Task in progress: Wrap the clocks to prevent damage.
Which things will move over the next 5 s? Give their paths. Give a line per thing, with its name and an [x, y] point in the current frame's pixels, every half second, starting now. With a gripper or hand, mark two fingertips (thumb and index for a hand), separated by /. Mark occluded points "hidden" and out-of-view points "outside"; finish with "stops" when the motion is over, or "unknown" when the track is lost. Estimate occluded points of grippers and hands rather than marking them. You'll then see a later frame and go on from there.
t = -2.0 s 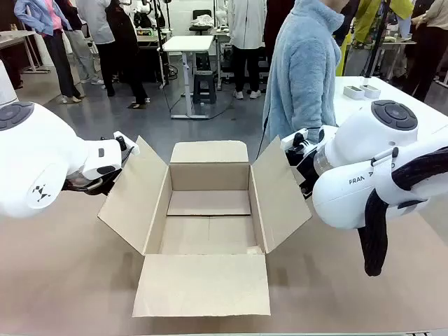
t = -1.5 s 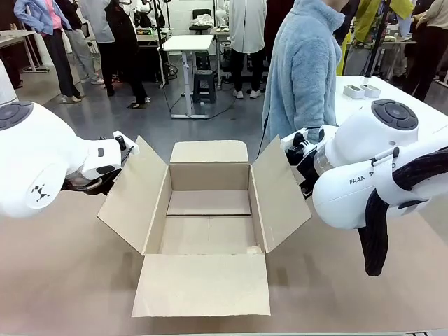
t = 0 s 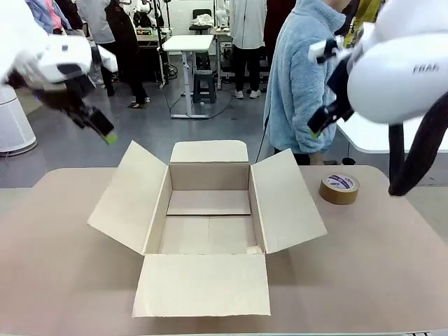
small white digital clock: hidden [354, 92] [354, 92] [356, 93] [366, 96] [376, 99] [384, 102] [383, 107] [383, 111] stops
hand on the right: outside outside outside [351, 89]/[363, 84] [360, 92]/[373, 89] [370, 96]/[383, 94] [378, 99]/[391, 99] outside outside outside outside
robot's left gripper: [112, 141]/[88, 126] [115, 114]/[90, 97] [115, 114]/[92, 98] [95, 91]/[101, 79] [54, 94]/[72, 85] [54, 95]/[70, 86] [52, 96]/[64, 90] [55, 98]/[58, 97] [59, 100]/[60, 100] [102, 105]/[102, 105] [140, 160]/[140, 160]
robot's right gripper: [341, 119]/[312, 134] [313, 98]/[283, 118] [319, 89]/[289, 108] [327, 74]/[307, 84] [357, 93]/[346, 100] [361, 95]/[351, 101] [356, 97]/[349, 102] [346, 105]/[345, 105] [346, 109]/[346, 109] [291, 124]/[291, 124] [289, 161]/[288, 161]

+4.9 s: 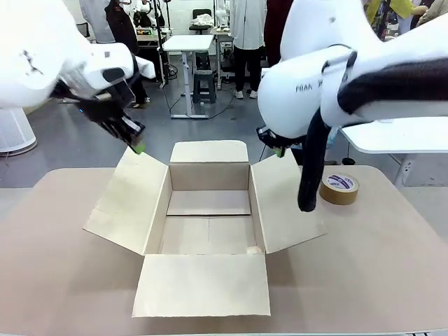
small white digital clock: [383, 113] [383, 113] [383, 113] [383, 113] [383, 113] [383, 113] [383, 113] [380, 115] [372, 115] [368, 116] hidden
small white digital clock: hidden hidden [397, 95] [401, 111] [400, 112] [400, 113] [400, 113] [395, 114] [387, 115] [383, 115] [382, 114]
clear bubble wrap: hidden [357, 112] [357, 112] [357, 112] [357, 112] [357, 112] [357, 112] [359, 114] [362, 114] [366, 115] [372, 119]
hand on the left: outside outside outside outside outside [363, 127]/[366, 133] [367, 126]/[372, 131] [368, 123]/[375, 127] [379, 109]/[387, 112] [401, 107]/[406, 115] [406, 128]/[410, 136]
hand on the right: outside outside [390, 96]/[404, 95] [395, 109]/[411, 110] outside outside outside outside outside outside outside
robot's left gripper: [141, 152]/[140, 152] [133, 177]/[132, 177] [129, 191]/[129, 191] [129, 202]/[129, 202] [133, 206]/[133, 206] stops
robot's right gripper: [281, 156]/[281, 156] [292, 183]/[292, 183] [293, 196]/[293, 196] [293, 202]/[293, 202] [290, 205]/[290, 205] stops

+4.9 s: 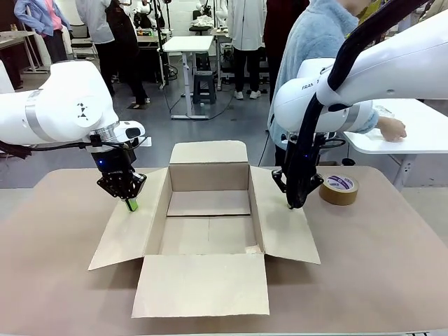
clear bubble wrap: [370, 119] [379, 121] [386, 122] [386, 122] [381, 121] [375, 121] [371, 120] [371, 120] [370, 119] stops
hand on the left: [402, 127]/[405, 136] [425, 130]/[429, 137] [444, 129]/[447, 135] [444, 114]/[447, 120] [426, 118]/[430, 124] [408, 123]/[412, 128] [393, 127]/[396, 133] [389, 129]/[393, 135] [390, 119]/[396, 126] [389, 111]/[396, 117] [385, 106]/[392, 110]

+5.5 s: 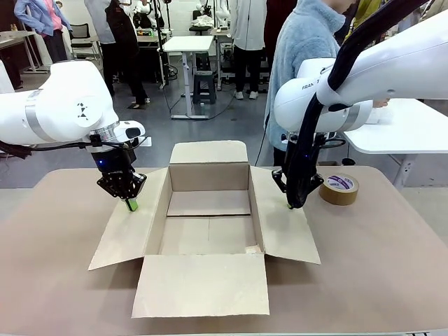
hand on the left: [382, 102]/[388, 104] outside outside outside outside outside outside [380, 106]/[389, 108] [385, 112]/[393, 115] [381, 113]/[388, 116] [377, 114]/[383, 117]

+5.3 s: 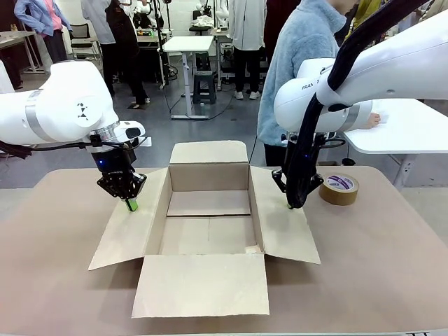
small white digital clock: [371, 117] [371, 117] [369, 116] hidden hidden [259, 125] [230, 116] [208, 156] [205, 189] [205, 218] [205, 229]
clear bubble wrap: [369, 113] [369, 113] [367, 112] hidden hidden [260, 117] [231, 107] [208, 145] [205, 176] [207, 202] [207, 212]
hand on the left: [375, 114]/[380, 118] [375, 114]/[380, 118] [375, 112]/[379, 115] outside outside [249, 104]/[239, 116] [214, 98]/[207, 107] [191, 127]/[180, 144] [189, 131]/[181, 146] [191, 126]/[188, 135] [186, 132]/[184, 139]
hand on the right: outside outside outside outside outside outside [252, 105]/[251, 116] [228, 127]/[238, 139] [227, 127]/[234, 137] [232, 120]/[234, 127] outside

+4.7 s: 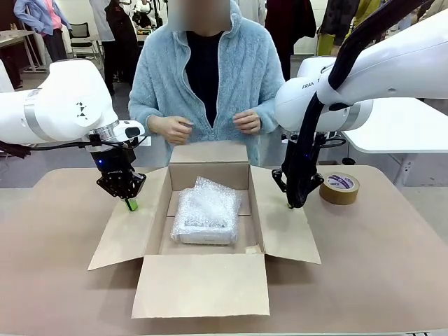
hand on the left: [193, 124]/[191, 131] [181, 137]/[179, 145] [170, 151]/[167, 159] [159, 165]/[155, 174] [166, 165]/[163, 174] [171, 158]/[168, 169] [177, 152]/[172, 162] [186, 155]/[181, 161] [189, 161]/[184, 166] [185, 163]/[181, 171] [181, 165]/[178, 176]
hand on the right: [234, 117]/[234, 123] outside outside outside outside [244, 146]/[246, 155] [233, 147]/[230, 153] [218, 160]/[222, 171] [213, 168]/[223, 185] stops
robot's left gripper: [134, 208]/[134, 208] [134, 208]/[134, 208] [105, 179]/[105, 179] [61, 171]/[61, 171] [61, 176]/[61, 176] [24, 167]/[24, 167] [24, 167]/[24, 167] [24, 167]/[24, 167] [26, 167]/[26, 167] [33, 165]/[33, 165] [24, 173]/[25, 173]
robot's right gripper: [291, 206]/[291, 206] [292, 206]/[292, 206] [332, 174]/[332, 174] [368, 169]/[368, 169] [365, 166]/[365, 166] [366, 166]/[366, 166] [367, 166]/[366, 166] [367, 165]/[367, 165] [378, 164]/[379, 164] [374, 164]/[375, 165] [399, 162]/[400, 163]

